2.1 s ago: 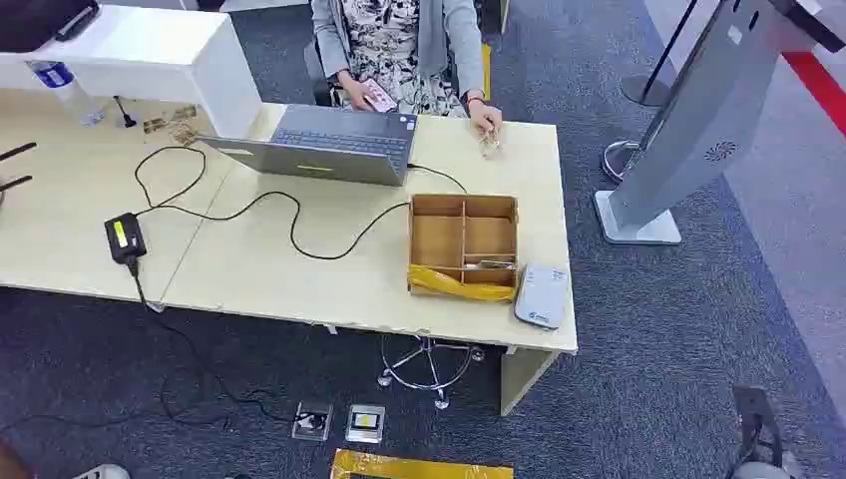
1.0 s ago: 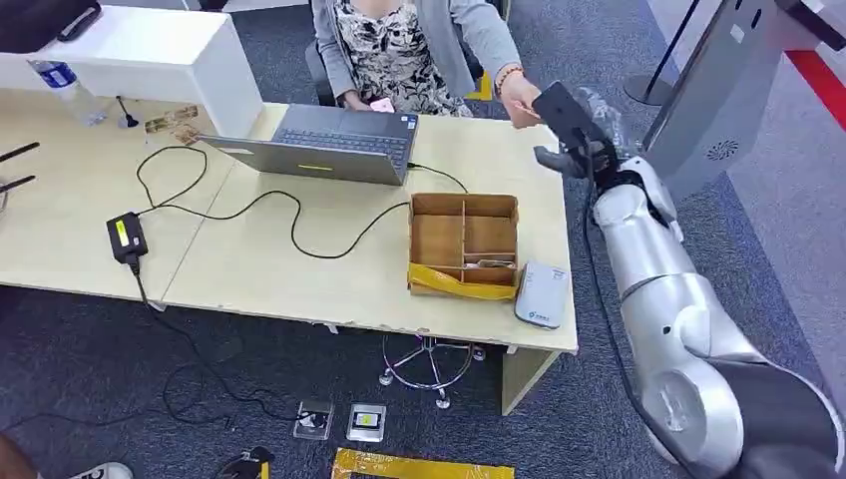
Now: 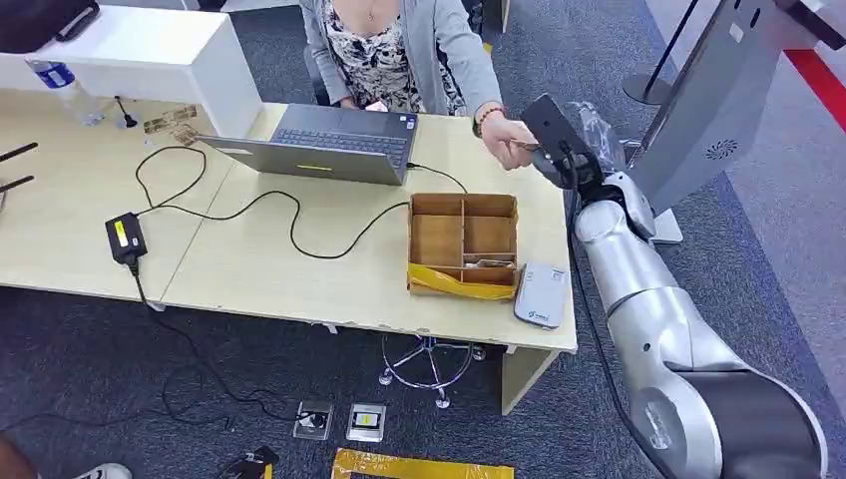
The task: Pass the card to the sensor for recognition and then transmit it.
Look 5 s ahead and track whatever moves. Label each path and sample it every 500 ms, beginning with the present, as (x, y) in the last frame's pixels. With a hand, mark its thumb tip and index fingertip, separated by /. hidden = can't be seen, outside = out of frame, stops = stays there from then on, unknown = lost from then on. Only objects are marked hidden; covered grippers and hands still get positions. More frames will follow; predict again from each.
gold-brown printed card: (533, 146) (549, 147) hidden hidden (580, 216) (568, 231) (561, 253) (578, 267) (598, 277) (611, 279) (580, 298)
pink smartphone: (377, 112) (377, 112) (375, 105) (382, 87) (378, 65) stops
five-fingered robot hand: (533, 155)/(566, 107) (554, 151)/(566, 127) (558, 160)/(565, 138) (572, 195)/(580, 168) (584, 214)/(590, 190) (577, 237)/(581, 212) (571, 257)/(575, 232) (588, 270)/(594, 245) (607, 281)/(613, 255) (620, 284)/(629, 262) (590, 302)/(596, 279)
human hand on the left: (362, 110)/(360, 118) (362, 110)/(360, 118) (364, 103)/(362, 112) (375, 82)/(374, 97) (373, 56)/(373, 72) (371, 48)/(372, 64) stops
human hand on the right: (534, 142)/(527, 156) (542, 144)/(541, 156) (487, 119)/(494, 122) (399, 77)/(395, 91) (392, 54)/(389, 70) stops

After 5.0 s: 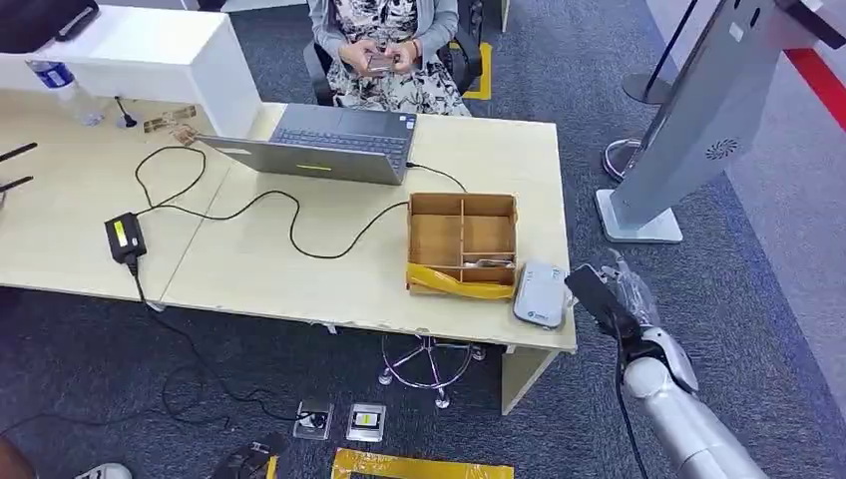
pink smartphone: (381, 62) (379, 64) (375, 66) (371, 69) (374, 64) (374, 64) (373, 64) (373, 63) (374, 63) (355, 68) (329, 77)
five-fingered robot hand: (590, 302)/(596, 279) (572, 295)/(579, 271) (559, 286)/(566, 263) (546, 277)/(553, 254) (546, 281)/(554, 259) (553, 276)/(560, 255) (559, 271)/(567, 250) (557, 254)/(565, 232) (520, 185)/(527, 160) (496, 159)/(503, 133) (496, 164)/(504, 139)
human hand on the left: (375, 49)/(374, 67) (372, 54)/(372, 71) (368, 58)/(369, 75) (364, 62)/(366, 78) (368, 54)/(368, 71) (368, 56)/(368, 73) (369, 58)/(368, 74) (370, 58)/(368, 74) (369, 52)/(366, 69) (350, 55)/(349, 74) (329, 62)/(325, 82)
human hand on the right: (386, 52)/(391, 67) (388, 54)/(388, 69) (386, 58)/(383, 72) (383, 62)/(378, 75) (387, 56)/(383, 70) (386, 54)/(382, 68) (385, 53)/(380, 66) (385, 52)/(380, 65) (387, 54)/(382, 68) (422, 88)/(415, 109) (488, 151)/(489, 177)

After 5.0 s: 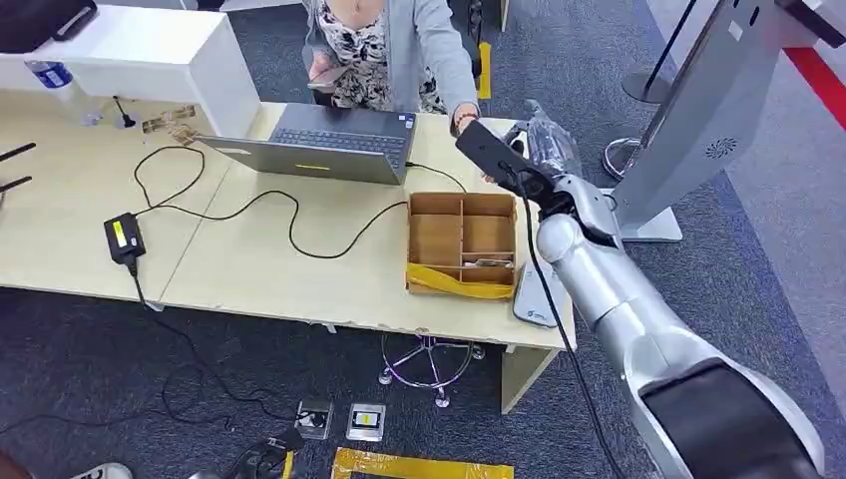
pink smartphone: (329, 77) (338, 71) (349, 67) (360, 60) stops
five-fingered robot hand: (496, 164)/(504, 139) (495, 166)/(508, 129) (491, 167)/(512, 114) (505, 185)/(539, 112) (488, 251)/(517, 173) (454, 311)/(470, 231) (443, 321)/(454, 243) (448, 303)/(459, 228) (452, 291)/(464, 219) (456, 288)/(467, 219) (461, 285)/(470, 218)
human hand on the left: (329, 62)/(325, 82) (337, 57)/(333, 77) (348, 54)/(343, 71) (359, 48)/(352, 64) stops
human hand on the right: (488, 151)/(489, 177) (475, 137)/(480, 156) (451, 112)/(462, 120) (390, 56)/(390, 74) (375, 47)/(372, 63) stops

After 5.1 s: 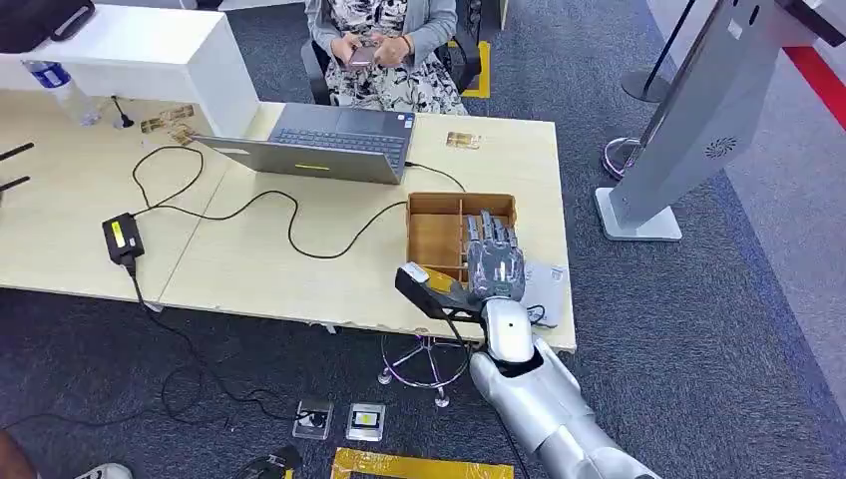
five-fingered robot hand: (461, 284)/(471, 218) (467, 281)/(476, 220) (476, 274)/(487, 219) (490, 262)/(500, 228) (495, 261)/(505, 235) (491, 265)/(502, 221) (485, 265)/(496, 204) (486, 264)/(498, 209) (493, 259)/(503, 207) (514, 225)/(529, 156) (560, 166)/(588, 73)

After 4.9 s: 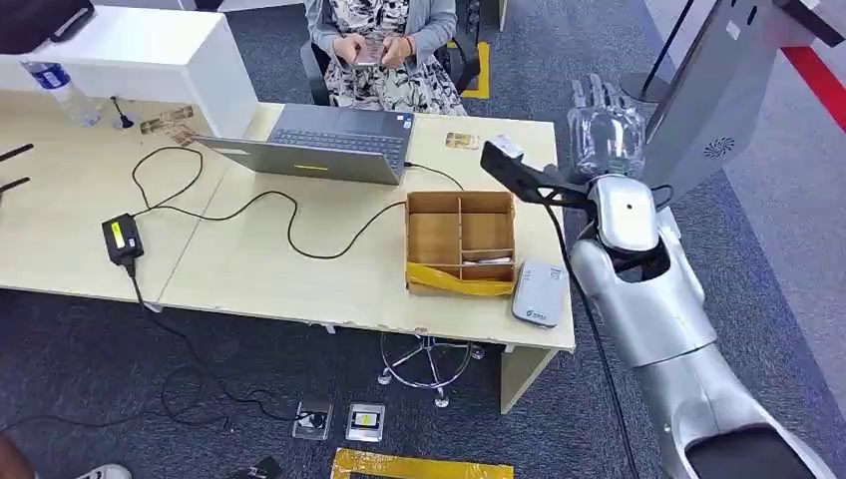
five-fingered robot hand: (550, 171)/(576, 82) (603, 150)/(633, 38) (567, 192)/(603, 95) (524, 240)/(547, 151) (503, 263)/(516, 175) (499, 265)/(512, 183) (494, 268)/(508, 191) (488, 273)/(500, 200) (479, 282)/(489, 212) (474, 290)/(482, 223) (475, 290)/(480, 234)

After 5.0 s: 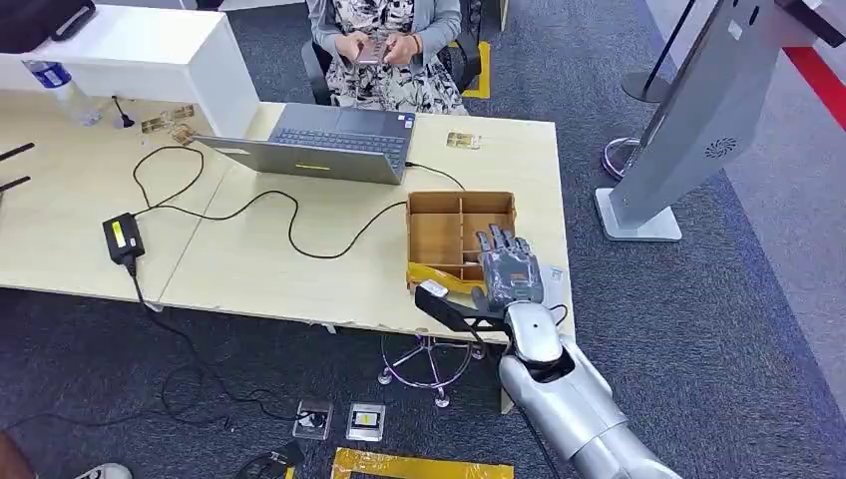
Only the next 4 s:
brown divided organizer box: (461, 243) (461, 243) (461, 243) (463, 261) stops
pink smartphone: (373, 50) (371, 52) (371, 52) (370, 53) (370, 52) (366, 56) (362, 61) (347, 66) (332, 72)
five-fingered robot hand: (475, 290)/(480, 234) (477, 288)/(482, 237) (478, 279)/(478, 259) (480, 282)/(480, 262) (481, 275)/(480, 254) (475, 218)/(472, 195) (469, 160)/(464, 136) (465, 172)/(462, 150) (461, 183)/(459, 163)
human hand on the left: (366, 44)/(362, 58) (361, 48)/(360, 61) (365, 45)/(361, 60) (361, 48)/(360, 61) (365, 45)/(360, 60) (360, 50)/(356, 65) (356, 56)/(353, 70) (342, 59)/(340, 75) (329, 63)/(326, 80)
human hand on the right: (387, 42)/(385, 58) (385, 44)/(383, 58) (385, 44)/(383, 58) (385, 44)/(382, 58) (385, 44)/(382, 58) (393, 52)/(390, 67) (402, 61)/(398, 75) (425, 108)/(427, 118) (448, 155)/(457, 161)

